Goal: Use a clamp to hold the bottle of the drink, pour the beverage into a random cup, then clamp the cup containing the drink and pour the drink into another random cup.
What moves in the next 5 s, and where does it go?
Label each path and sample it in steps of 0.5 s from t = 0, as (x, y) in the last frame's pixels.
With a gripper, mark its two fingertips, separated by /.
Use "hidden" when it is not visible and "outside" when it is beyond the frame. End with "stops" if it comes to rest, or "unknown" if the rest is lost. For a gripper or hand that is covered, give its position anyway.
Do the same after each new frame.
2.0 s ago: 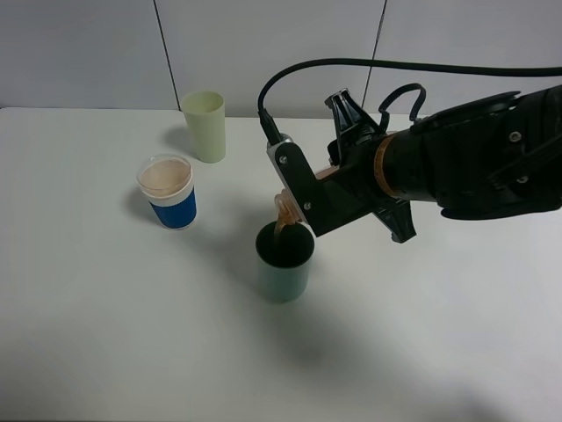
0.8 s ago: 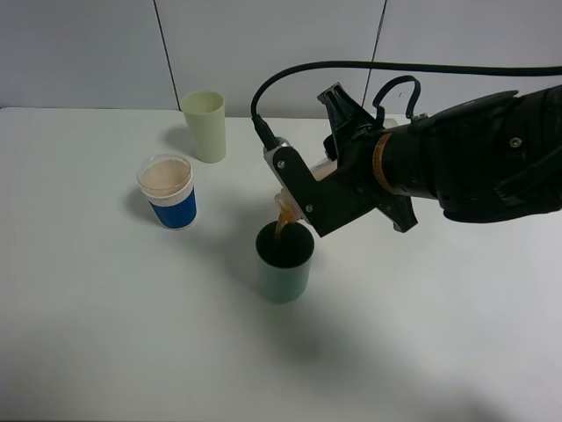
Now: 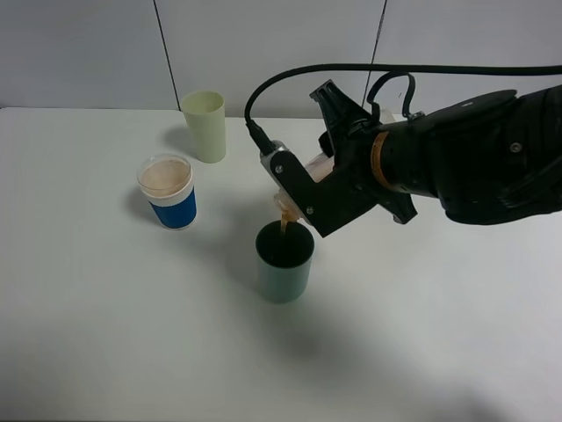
clear bottle with pink label: (342, 164) (331, 164) (327, 163) (324, 157) (325, 147) (321, 140) (318, 136) (322, 141) (327, 150) (340, 165) (347, 164)
right gripper: (349, 188)/(323, 140) (344, 185)/(311, 142) (343, 182)/(307, 142) (342, 177)/(304, 139) (344, 166)/(305, 130) (341, 159)/(299, 126) (339, 156)/(296, 124) (339, 164)/(301, 126) (340, 174)/(310, 128) (337, 194)/(336, 137) (336, 194)/(356, 141)

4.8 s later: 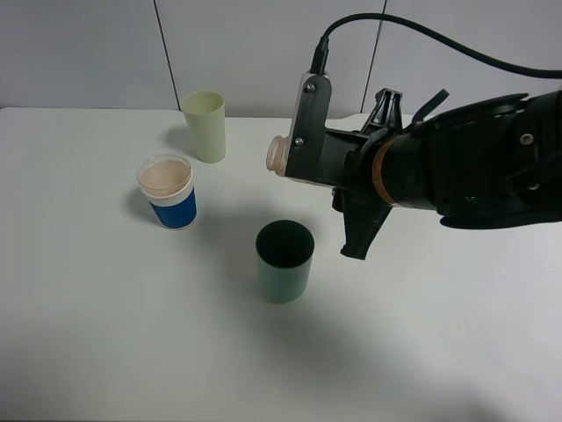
clear bottle with pink label: (346, 164) (348, 165) (360, 135) (372, 108) (385, 138) (429, 129) (443, 132) (429, 153) (442, 152) (454, 151) (440, 154)
right gripper: (336, 198)/(348, 141) (335, 189)/(365, 141) (338, 159)/(382, 126) (345, 132)/(395, 110) (357, 157)/(409, 145) (396, 144)/(451, 141) (411, 143)/(465, 143) (402, 165)/(450, 161) (413, 161)/(461, 162) (425, 158)/(472, 163) (413, 161)/(458, 164)

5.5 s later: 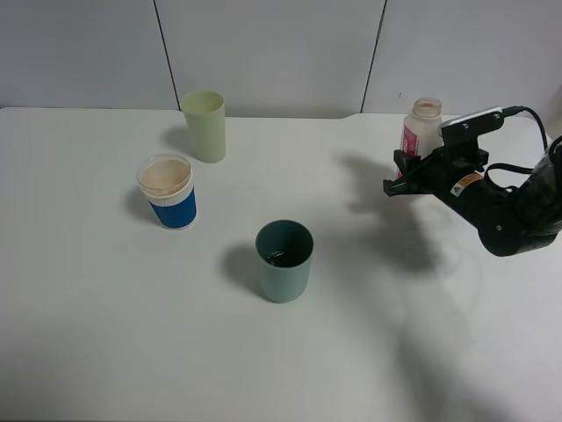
clear bottle with pink label: (420, 146) (407, 141) stops
right gripper: (396, 155)/(437, 156) (385, 148)/(425, 149) (384, 146)/(423, 148) (383, 146)/(422, 148) (381, 148)/(423, 148) (374, 151)/(427, 148) (370, 147)/(430, 143) (372, 138)/(432, 133) (374, 130)/(434, 123) (394, 107)/(460, 99) (418, 81)/(490, 73)

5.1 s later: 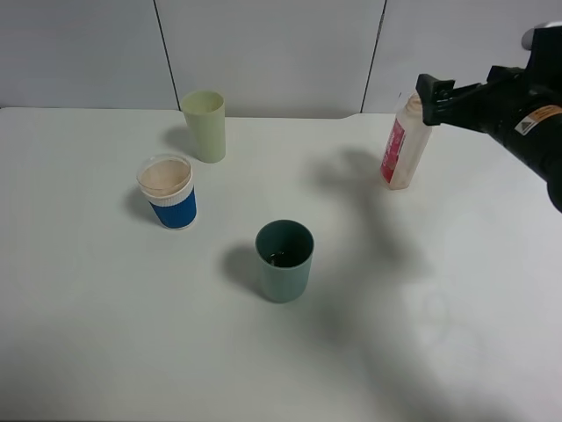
right gripper: (421, 77)/(494, 69) (464, 51)/(528, 41) (504, 44)/(559, 36) (528, 55)/(560, 53) outside outside outside outside outside outside outside

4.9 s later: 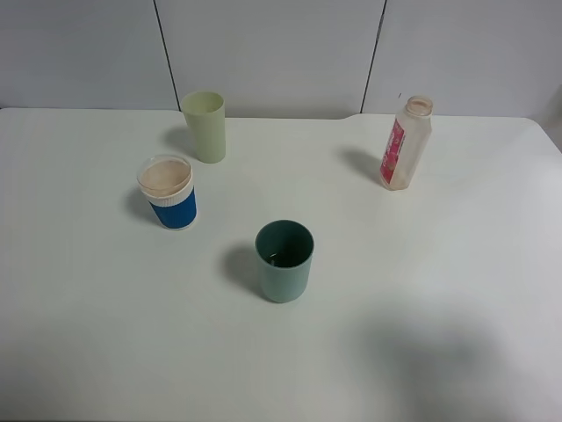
left gripper: outside outside outside outside outside outside outside (34, 121)/(0, 101) (92, 155)/(40, 128) (151, 200)/(92, 164) (192, 243)/(136, 201)

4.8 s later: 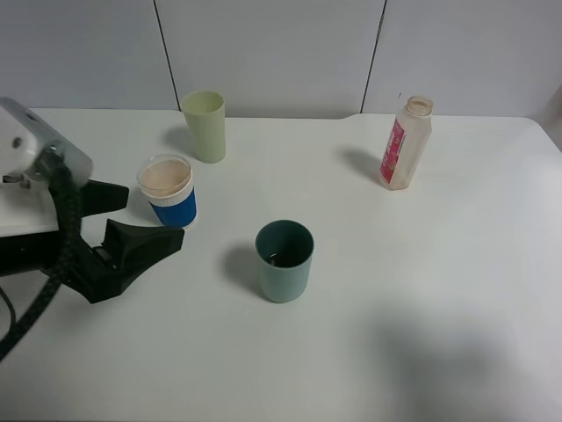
left gripper: (183, 237)/(127, 196) (213, 254)/(154, 213) (214, 264)/(155, 226) (217, 276)/(160, 233) (225, 295)/(172, 241) (231, 329)/(186, 269) (251, 318)/(206, 259) (271, 307)/(227, 248) (282, 299)/(238, 242) (293, 291)/(248, 235) (306, 299)/(264, 242)

